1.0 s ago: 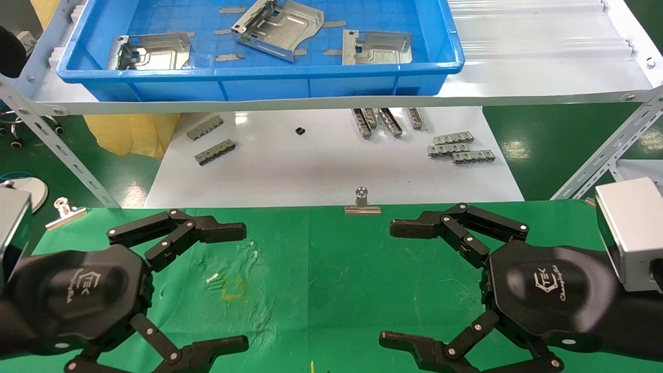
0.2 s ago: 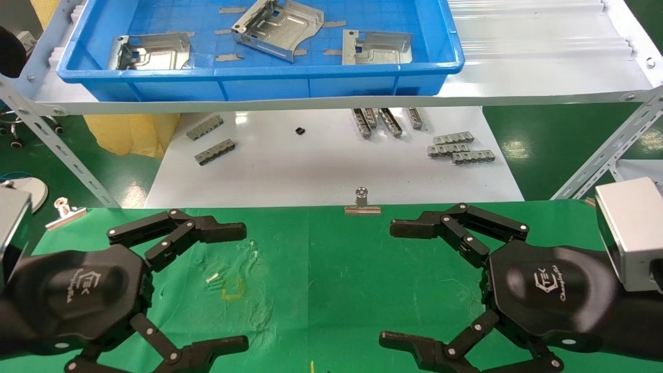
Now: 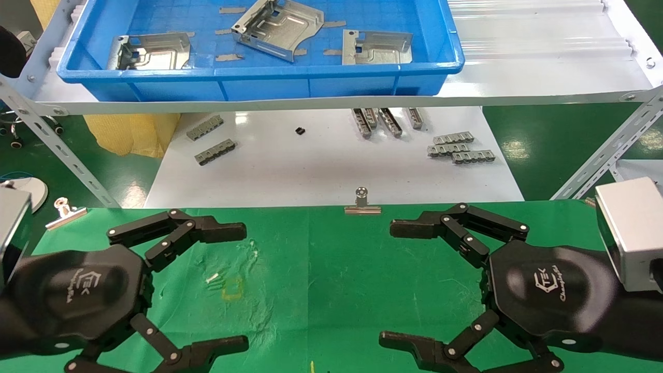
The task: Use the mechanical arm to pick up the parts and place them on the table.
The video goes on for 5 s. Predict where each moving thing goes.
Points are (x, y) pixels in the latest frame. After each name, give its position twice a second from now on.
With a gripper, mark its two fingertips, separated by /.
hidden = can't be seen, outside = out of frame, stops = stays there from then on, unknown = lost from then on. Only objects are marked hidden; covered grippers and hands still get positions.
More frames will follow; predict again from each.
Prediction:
robot's left gripper: (245, 329)/(243, 236) (245, 329)/(243, 236) (245, 329)/(243, 236) (245, 329)/(243, 236) (245, 329)/(243, 236) (245, 329)/(243, 236) (244, 325)/(242, 233) (252, 167)/(235, 97) (283, 4)/outside (276, 24)/(241, 0) (274, 32)/(247, 13)
robot's right gripper: (388, 343)/(390, 231) (388, 342)/(390, 231) (383, 335)/(386, 235) (372, 312)/(375, 251) (368, 289)/(369, 270) (368, 282)/(368, 276) (368, 282)/(368, 276) (368, 282)/(368, 276) (368, 282)/(368, 276) (368, 283)/(368, 276) (368, 294)/(370, 266)

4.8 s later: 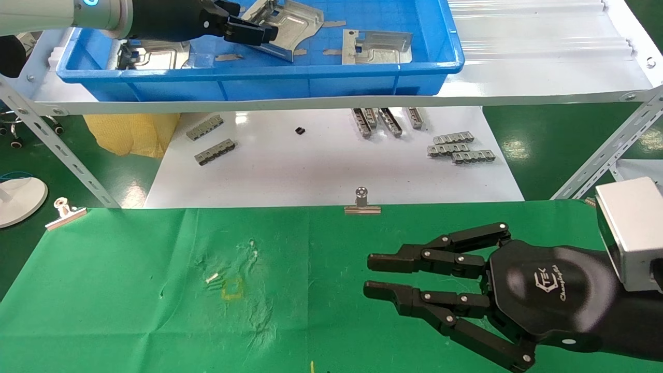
silver sheet metal bracket: (279, 28) (278, 16) (277, 3) (260, 33) (202, 150) (202, 285) (218, 304) (230, 295) stops
robot's left gripper: (276, 29)/(245, 7) (268, 30)/(250, 17) outside outside (182, 130)/(180, 122) (210, 260)/(210, 255) (225, 265)/(226, 261) (225, 266)/(225, 252) (225, 264)/(223, 229) (230, 266)/(225, 219) (243, 261)/(236, 210)
robot's right gripper: (368, 287)/(369, 272) (372, 309)/(374, 253) (381, 332)/(384, 237) (388, 342)/(390, 231) stops

